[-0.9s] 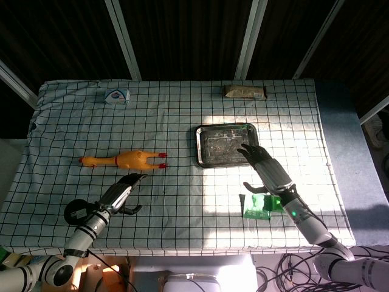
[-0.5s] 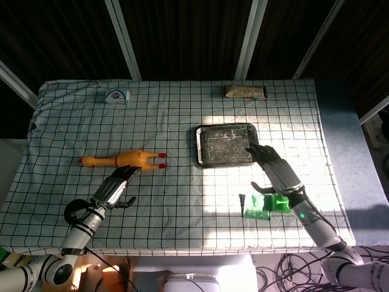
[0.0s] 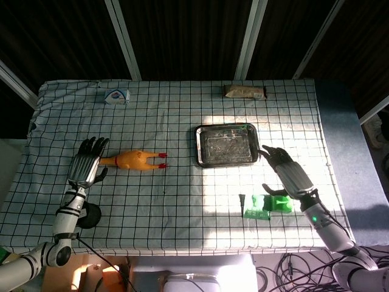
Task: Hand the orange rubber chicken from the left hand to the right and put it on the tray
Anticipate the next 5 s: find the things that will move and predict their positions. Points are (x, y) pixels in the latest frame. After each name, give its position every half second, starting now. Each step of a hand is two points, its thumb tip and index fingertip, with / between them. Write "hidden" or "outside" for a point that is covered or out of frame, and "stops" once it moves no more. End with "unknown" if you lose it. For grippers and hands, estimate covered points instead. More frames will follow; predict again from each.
orange rubber chicken: (126, 161) (126, 161) (126, 161) (128, 159) (131, 155) (141, 162) (150, 168) (155, 174) (157, 180) stops
left robot hand: (106, 169)/(109, 139) (107, 167)/(109, 147) (109, 166)/(111, 153) (112, 163)/(113, 154) (114, 161)/(115, 152) (123, 167)/(123, 159) (131, 174)/(131, 166) (136, 179)/(137, 171) (137, 182)/(139, 175) stops
right robot hand: (263, 184)/(257, 151) (265, 185)/(259, 152) (267, 185)/(261, 153) (268, 185)/(264, 152) (263, 184)/(258, 151) (236, 182)/(230, 147) (203, 183)/(196, 148) (172, 185)/(166, 159) (164, 186)/(161, 170) (165, 193)/(159, 169) (165, 193)/(158, 167)

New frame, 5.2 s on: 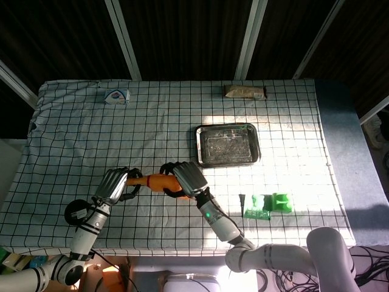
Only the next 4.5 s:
orange rubber chicken: (159, 183) (158, 183) (156, 177) (157, 181) (166, 176) (197, 157) (229, 138) (230, 139) (234, 136) (238, 133)
left robot hand: (139, 185)/(141, 176) (139, 185)/(140, 176) (136, 182)/(137, 175) (138, 185)/(140, 176) (134, 186)/(138, 168) (119, 185)/(124, 153) (104, 183)/(107, 150) (101, 183)/(103, 151) (97, 185)/(100, 153) (78, 193)/(81, 160)
right robot hand: (164, 189)/(161, 173) (167, 189)/(164, 173) (170, 190)/(160, 154) (166, 192)/(158, 163) (173, 185)/(169, 165) (202, 166)/(199, 146) (232, 148)/(231, 129) (234, 148)/(235, 124) (237, 150)/(238, 120) (246, 158)/(246, 124)

